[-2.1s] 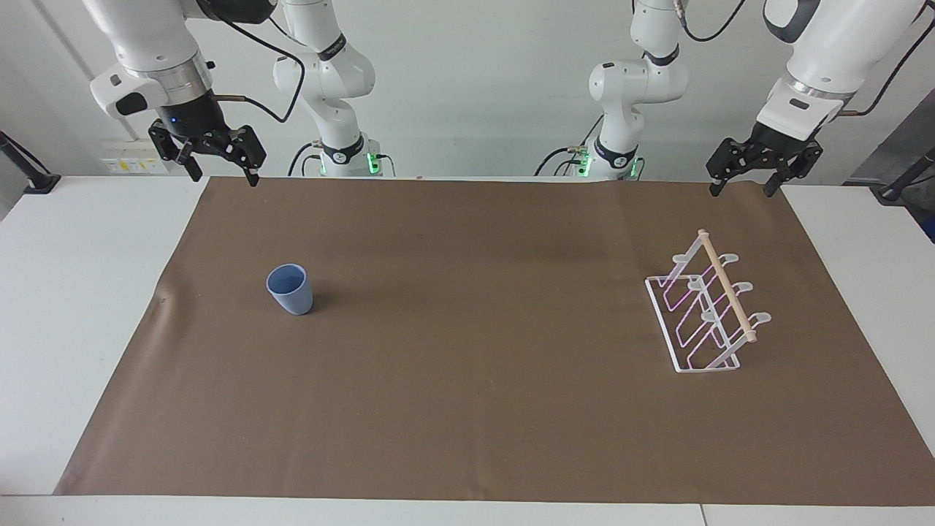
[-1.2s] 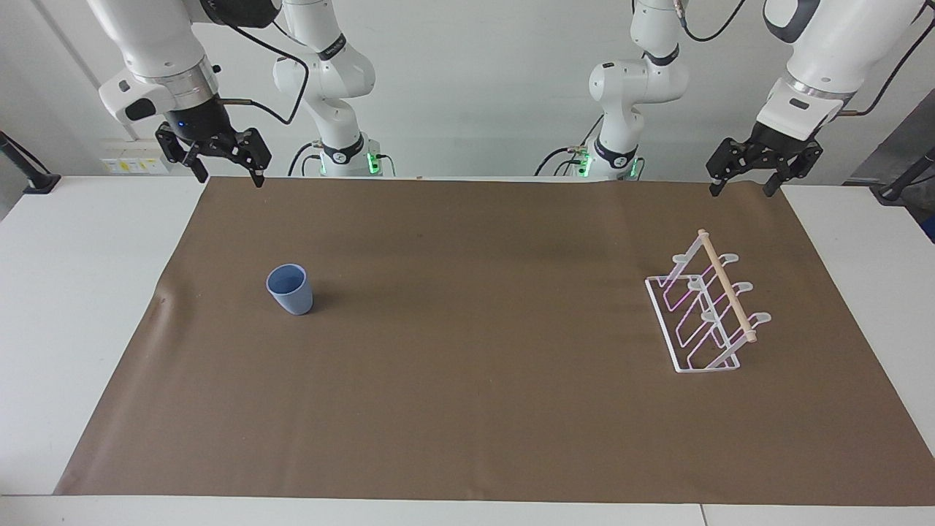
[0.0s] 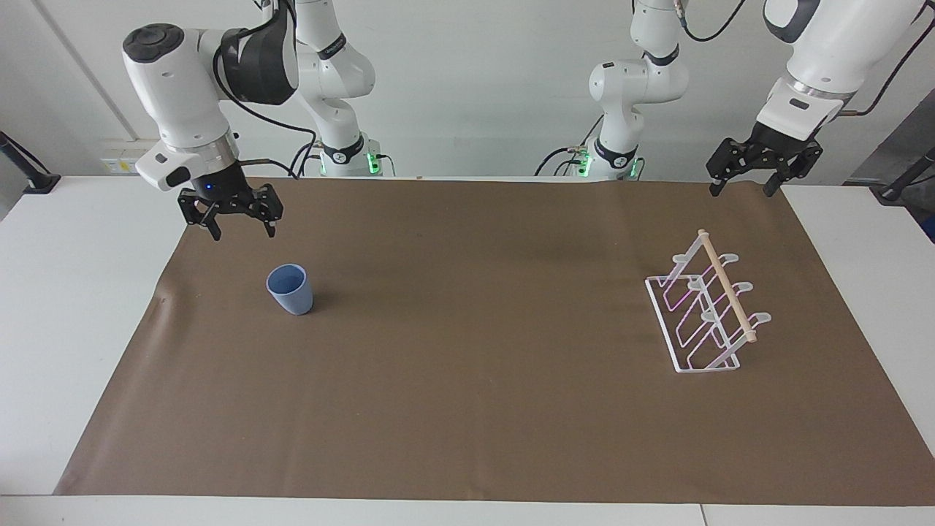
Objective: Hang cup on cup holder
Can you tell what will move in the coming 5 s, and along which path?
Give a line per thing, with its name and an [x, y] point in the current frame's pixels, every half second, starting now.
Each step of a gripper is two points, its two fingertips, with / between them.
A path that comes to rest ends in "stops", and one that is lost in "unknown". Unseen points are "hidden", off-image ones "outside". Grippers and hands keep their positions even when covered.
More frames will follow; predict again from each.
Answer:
blue plastic cup: [289, 289] [289, 289] [289, 289] [289, 289] [298, 284] [315, 263] [359, 224] [400, 198] [435, 196] [475, 196] [489, 203]
robot's left gripper: [716, 192]/[767, 192] [716, 192]/[767, 192] [716, 192]/[767, 192] [716, 192]/[767, 192] [716, 192]/[767, 192] [716, 192]/[767, 192] [716, 192]/[767, 192] [712, 197]/[760, 195] [670, 205]/[693, 203] [609, 208]/[611, 196] [553, 196]/[547, 181]
robot's right gripper: [220, 236]/[270, 233] [230, 287]/[275, 278] [245, 292]/[288, 282] [259, 294]/[283, 288] [277, 292]/[279, 292] [290, 265]/[292, 264] [335, 232]/[336, 231] [380, 205]/[381, 203] [414, 204]/[414, 203] [456, 202]/[456, 201] [471, 208]/[471, 207]

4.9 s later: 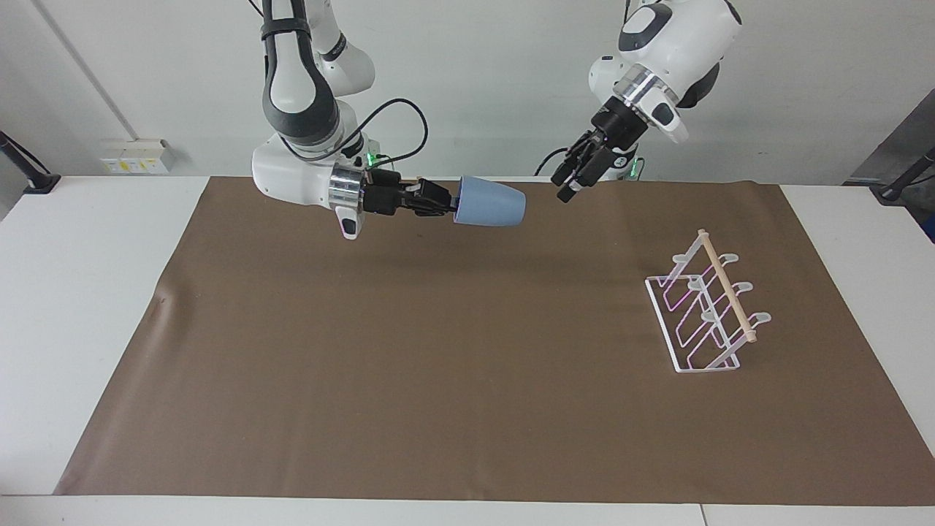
blue plastic cup: [489, 203] [488, 203] [488, 203] [488, 203] [482, 201] [481, 200] [485, 201] [485, 202] [485, 202] [485, 202] [510, 217]
robot's left gripper: [560, 198]/[553, 183] [526, 185]/[515, 170] [538, 192]/[522, 178] [529, 222]/[517, 204] [521, 217]/[508, 200] [519, 214]/[503, 196] [527, 208]/[507, 192] [515, 216]/[499, 198] [511, 220]/[500, 206] [511, 220]/[500, 207] [533, 233]/[531, 223]

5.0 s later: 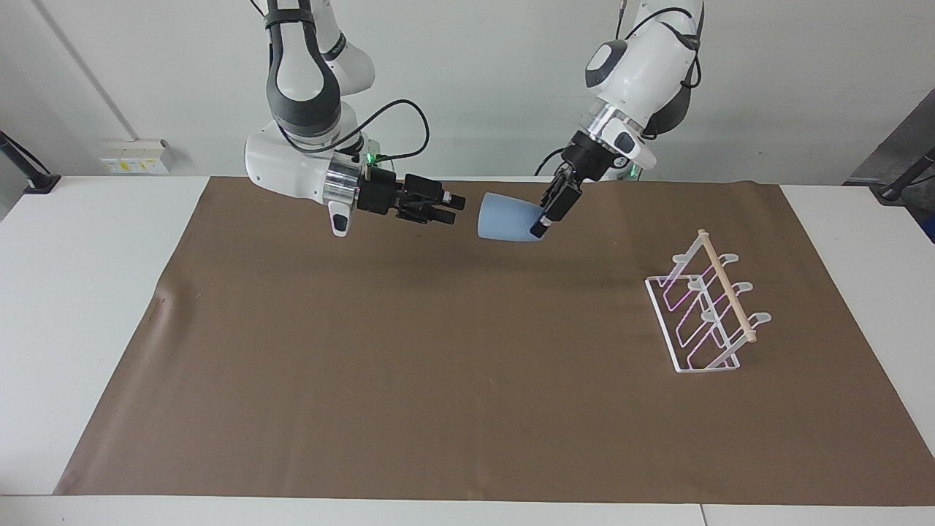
blue plastic cup: [511, 218] [594, 249] [681, 265] [739, 279] [723, 286] [713, 300] [736, 310] [747, 314] [741, 318] [735, 323] [718, 323]
robot's left gripper: [535, 235]/[534, 224] [614, 258]/[624, 248] [697, 270]/[713, 256] [758, 281]/[776, 266] [738, 290]/[759, 275] [727, 308]/[747, 295] [754, 317]/[775, 304] [764, 321]/[786, 307] [756, 326]/[779, 313] [750, 331]/[774, 317] [729, 334]/[753, 320]
robot's right gripper: [455, 218]/[464, 205] [403, 244]/[429, 230] [329, 260]/[369, 255] [263, 250]/[307, 252] [200, 213]/[247, 220] [164, 177]/[214, 187] stops

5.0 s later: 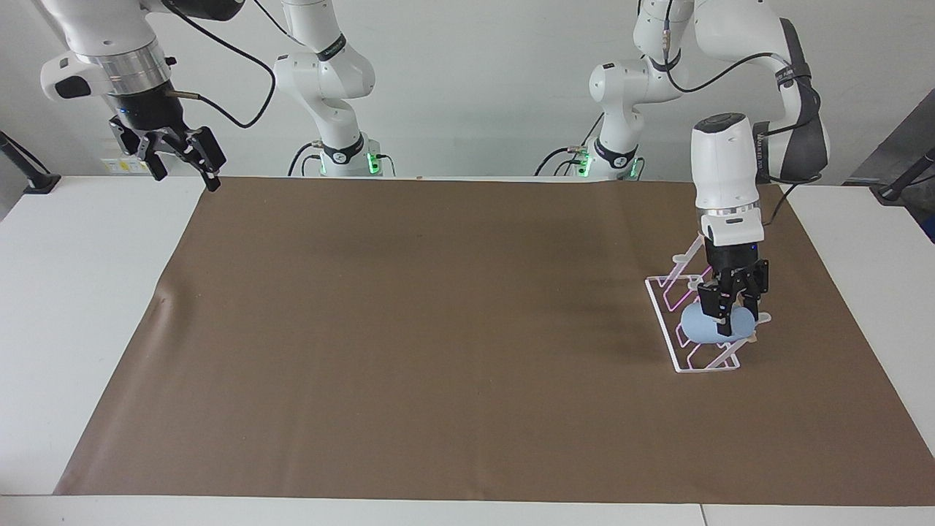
blue plastic cup: [717, 323] [708, 325] [696, 331] stops
robot's left gripper: [729, 334]/[753, 320] [724, 333]/[748, 320] [724, 332]/[748, 319] [720, 330]/[753, 312] [735, 323]/[769, 304] [734, 317]/[772, 298] [738, 282]/[786, 270] [724, 250]/[775, 239] [701, 224]/[752, 220] [694, 195]/[744, 193] [688, 190]/[737, 187]
robot's right gripper: [164, 177]/[213, 187] [164, 177]/[213, 187] [165, 178]/[214, 188] [165, 178]/[214, 188] [167, 178]/[217, 188] [198, 177]/[249, 184] stops

